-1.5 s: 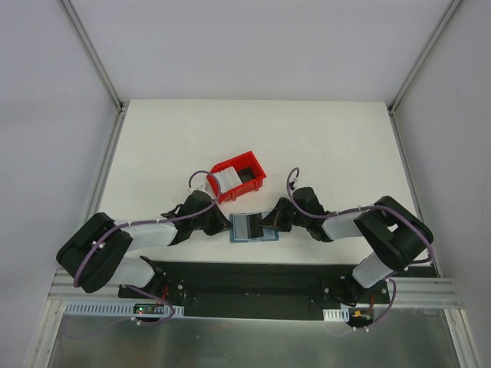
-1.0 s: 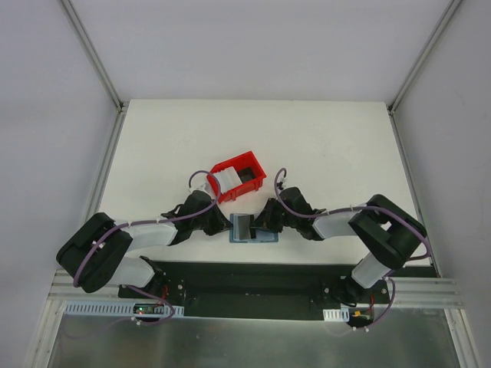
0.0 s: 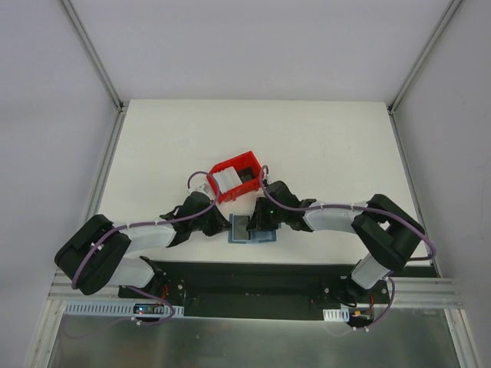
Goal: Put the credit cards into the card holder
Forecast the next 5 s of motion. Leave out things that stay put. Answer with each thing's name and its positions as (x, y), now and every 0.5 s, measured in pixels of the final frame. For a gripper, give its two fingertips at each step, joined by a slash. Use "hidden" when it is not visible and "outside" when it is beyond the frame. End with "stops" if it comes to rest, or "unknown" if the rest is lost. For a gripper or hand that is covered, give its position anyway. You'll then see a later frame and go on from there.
white credit card with black stripe: (235, 176) (235, 176) (235, 176) (235, 176) (235, 176) (235, 176) (235, 176) (236, 174) (237, 172) (242, 166) (270, 190)
robot's left gripper: (230, 227)/(230, 227) (228, 227)/(228, 227) (225, 228)/(225, 228) stops
robot's right gripper: (247, 228)/(248, 228) (245, 223)/(254, 223) (249, 204)/(262, 203) (235, 181)/(252, 178) (229, 174)/(246, 172) (225, 179)/(241, 177) (228, 178)/(240, 177) (232, 177)/(240, 177) (237, 174)/(238, 174) (244, 166)/(244, 166) (275, 172)/(275, 172)

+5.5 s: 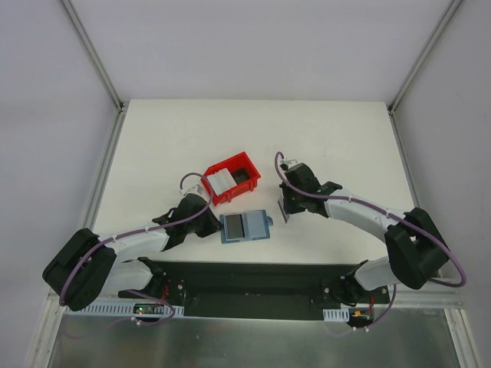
white credit card with black stripe: (284, 209) (280, 207) (274, 205) (270, 211) (271, 211) (271, 211) (266, 216) (268, 223) (265, 224) (257, 224) (252, 224)
robot's right gripper: (285, 208)/(285, 208) (282, 206)/(282, 206) (275, 205)/(275, 205) (271, 211)/(272, 211) (270, 212)/(272, 211) (269, 206)/(269, 206) (265, 208)/(265, 208) (268, 218)/(268, 218) (265, 220)/(265, 220) (256, 216)/(256, 216) (244, 220)/(244, 220)

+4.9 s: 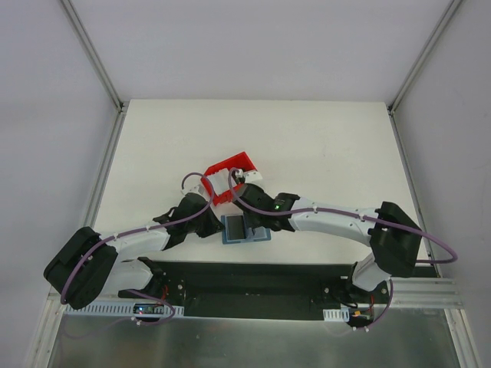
blue card holder: (246, 228) (245, 230) (249, 230) (250, 232) (244, 236) (242, 238) (245, 235) (248, 233) (249, 232) stops
white credit card with black stripe: (252, 224) (252, 223) (257, 225) (260, 226) (261, 227) (262, 228) (264, 228) (262, 228) (252, 228) stops
robot's left gripper: (224, 227)/(224, 227) (223, 229)/(223, 229) (228, 224)/(228, 224) (239, 222)/(239, 222) (219, 238)/(219, 238) (219, 238)/(219, 238) (223, 235)/(223, 235) (225, 234)/(225, 234) (227, 232)/(227, 232) stops
robot's right gripper: (250, 218)/(250, 218) (249, 218)/(249, 218) (258, 220)/(258, 220) (269, 218)/(269, 218) (261, 220)/(261, 220) (259, 224)/(259, 224) (265, 222)/(265, 222) (264, 223)/(264, 223) (246, 222)/(246, 222) (254, 219)/(254, 219) (252, 224)/(252, 224)

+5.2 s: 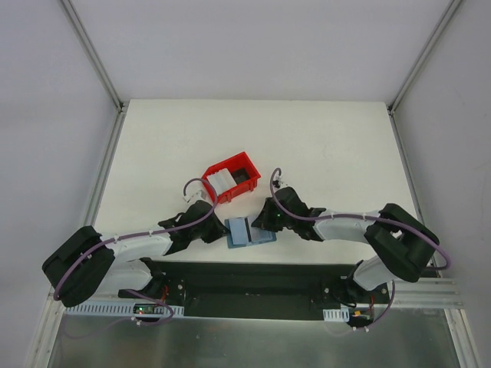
blue card holder: (251, 230) (251, 230) (251, 230) (250, 230) (250, 230) (250, 231) (250, 231) (248, 229) (241, 224) (239, 221) (239, 219)
white credit card with black stripe: (253, 228) (253, 228) (252, 228) (251, 228) (246, 230) (246, 230) (241, 231) (238, 230) (230, 226) (227, 223) (229, 220)
robot's left gripper: (228, 231)/(228, 231) (228, 231)/(228, 231) (228, 231)/(228, 231) (227, 230)/(227, 230) (227, 230)/(227, 230) (227, 230)/(227, 230) (227, 230)/(227, 230) (225, 231)/(225, 231) (217, 226)/(217, 226) (214, 223)/(214, 223) (215, 221)/(215, 221)
robot's right gripper: (252, 224)/(252, 224) (252, 224)/(252, 224) (252, 224)/(252, 224) (251, 225)/(251, 225) (245, 227)/(245, 227) (247, 227)/(254, 228) (241, 231)/(247, 231) (240, 221)/(251, 220) (224, 169)/(240, 166) (222, 177)/(238, 174) (219, 182)/(234, 180)

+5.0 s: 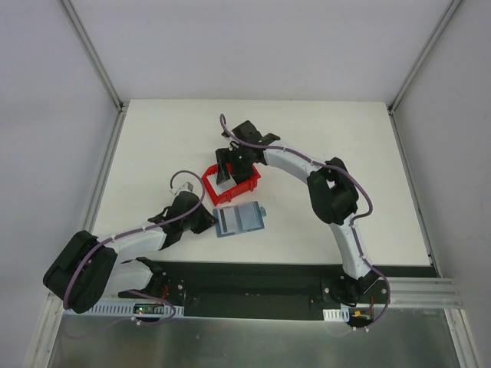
white credit card with black stripe: (229, 177) (229, 177) (229, 177) (229, 177) (232, 175) (230, 176) (231, 176) (231, 176) (233, 173) (253, 192) (260, 214)
robot's right gripper: (219, 182)/(234, 180) (223, 178)/(233, 177) (226, 178)/(231, 177) (229, 176)/(230, 176) (234, 174)/(234, 174) (232, 175)/(232, 175) (231, 177)/(232, 177) (231, 178)/(232, 177) (234, 173)/(234, 173) (255, 172)/(255, 172) (264, 217)/(264, 217)

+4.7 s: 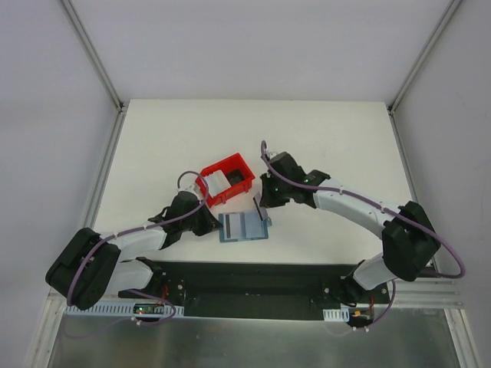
white credit card with black stripe: (261, 206) (260, 220) (249, 223) (236, 223) (240, 217) (248, 223) (253, 226) (254, 226) (253, 226) (251, 227) (249, 228)
robot's right gripper: (261, 203)/(261, 203) (262, 218)/(262, 218) (247, 219)/(247, 219) (230, 222)/(230, 222) (239, 214)/(239, 214) (251, 223)/(251, 223) (253, 222)/(253, 222) (255, 223)/(255, 223) (253, 224)/(253, 224) stops

